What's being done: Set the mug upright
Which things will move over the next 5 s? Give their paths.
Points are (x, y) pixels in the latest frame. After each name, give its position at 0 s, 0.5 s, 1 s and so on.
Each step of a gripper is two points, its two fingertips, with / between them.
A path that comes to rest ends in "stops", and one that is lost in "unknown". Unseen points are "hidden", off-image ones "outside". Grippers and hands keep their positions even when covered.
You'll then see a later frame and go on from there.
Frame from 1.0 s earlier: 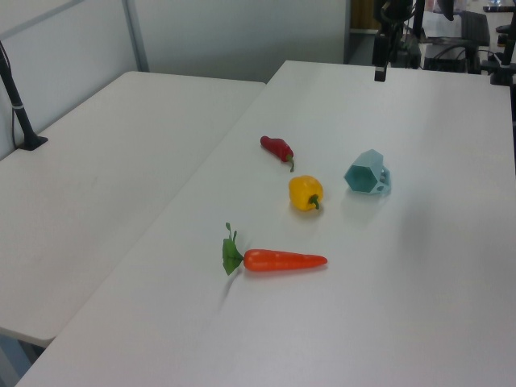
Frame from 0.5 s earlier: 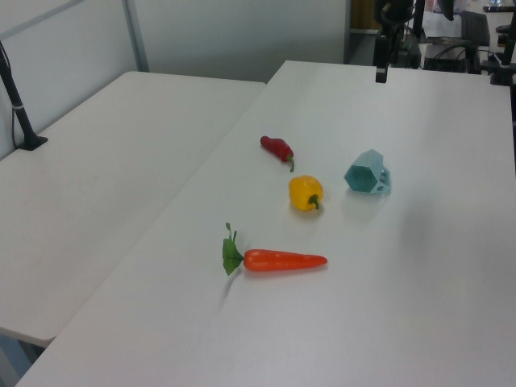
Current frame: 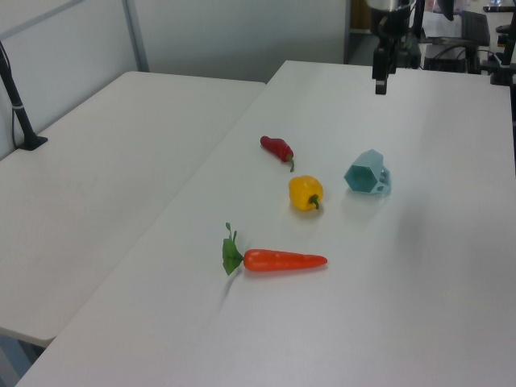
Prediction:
light blue hexagonal mug: (368, 173) (368, 173) (368, 173) (368, 173) (371, 172) (375, 151) (372, 145) (357, 163) (352, 170) stops
gripper: (389, 76)/(380, 94) (377, 111)/(369, 140) (371, 139)/(363, 173) (374, 147)/(368, 182) (377, 156)/(375, 169) (373, 136)/(372, 139) (377, 135)/(377, 137) (355, 154)/(354, 155) (358, 153)/(354, 162) (367, 118)/(360, 138) (396, 57)/(388, 77)

